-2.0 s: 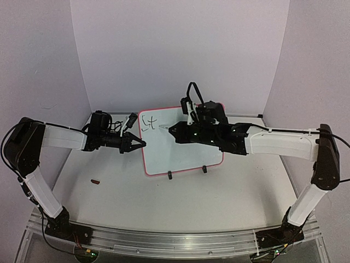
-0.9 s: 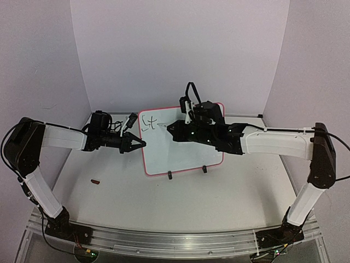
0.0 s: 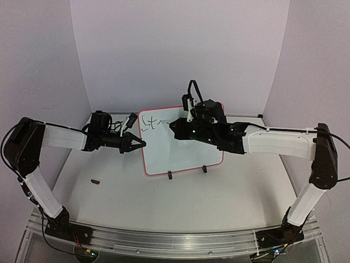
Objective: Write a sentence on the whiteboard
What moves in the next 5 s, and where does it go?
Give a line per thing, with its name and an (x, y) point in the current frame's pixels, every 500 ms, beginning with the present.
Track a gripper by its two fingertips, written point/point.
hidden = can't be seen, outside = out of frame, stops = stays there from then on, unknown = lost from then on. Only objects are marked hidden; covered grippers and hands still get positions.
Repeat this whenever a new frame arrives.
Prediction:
white marker pen: (169, 124) (168, 119) (167, 123) (165, 127) (167, 132) (170, 128) (173, 123) (172, 123) (171, 124) (173, 135) (172, 130)
right gripper: (170, 124)/(170, 127) (168, 119)/(168, 122) (167, 123)/(167, 125) (166, 127)/(166, 129) (168, 131)/(168, 133) (171, 127)/(170, 130) (174, 122)/(174, 125) (173, 122)/(173, 125) (173, 124)/(172, 126) (174, 134)/(173, 137) (173, 129)/(173, 132)

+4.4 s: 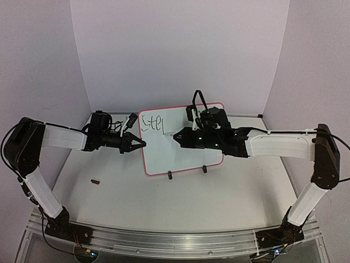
white marker pen: (173, 136) (172, 131) (171, 125) (171, 121) (172, 122) (174, 124) (170, 129) (173, 125) (174, 124) (181, 119) (186, 119)
right gripper: (174, 135)/(173, 138) (173, 130)/(173, 133) (172, 124)/(172, 127) (172, 120)/(172, 123) (173, 121)/(173, 124) (175, 124)/(175, 126) (171, 128)/(171, 131) (174, 124)/(173, 127) (175, 123)/(174, 126) (182, 118)/(182, 121) (188, 118)/(187, 121)

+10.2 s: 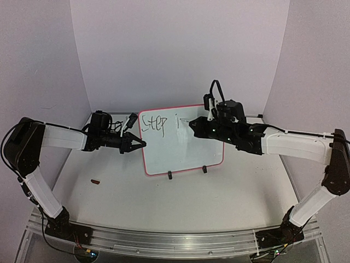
white marker pen: (189, 123) (189, 126) (189, 127) (188, 122) (189, 120) (190, 123) (192, 127) (195, 126) (193, 122) stops

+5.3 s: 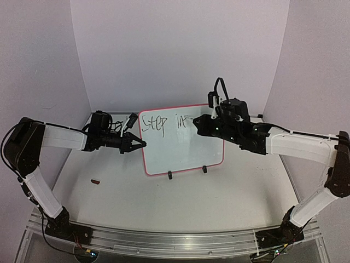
white marker pen: (192, 121) (192, 117) (192, 120) (196, 128) (201, 121) (197, 121) (195, 121) (196, 125) (196, 122) (195, 118) (200, 118)
right gripper: (194, 119)/(193, 122) (193, 116)/(192, 119) (194, 119)/(193, 122) (197, 128)/(197, 130) (201, 120)/(201, 123) (199, 120)/(198, 123) (196, 121)/(195, 123) (196, 124)/(196, 126) (197, 121)/(196, 124) (196, 118)/(196, 121) (202, 117)/(201, 120)

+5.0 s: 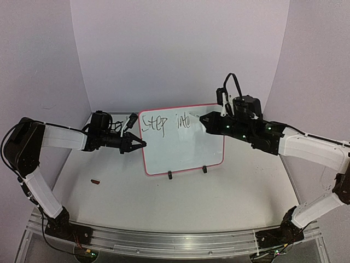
white marker pen: (199, 118) (221, 120) (208, 139) (176, 144) (158, 147) (158, 149) (160, 150) (160, 148) (160, 145) (160, 149) (160, 152)
right gripper: (200, 117)/(200, 120) (222, 119)/(221, 122) (209, 139)/(209, 141) (177, 143)/(176, 146) (160, 147)/(159, 150) (159, 149)/(159, 152) (161, 149)/(160, 152) (161, 147)/(161, 150) (161, 144)/(161, 147) (161, 149)/(161, 152) (161, 151)/(161, 154)

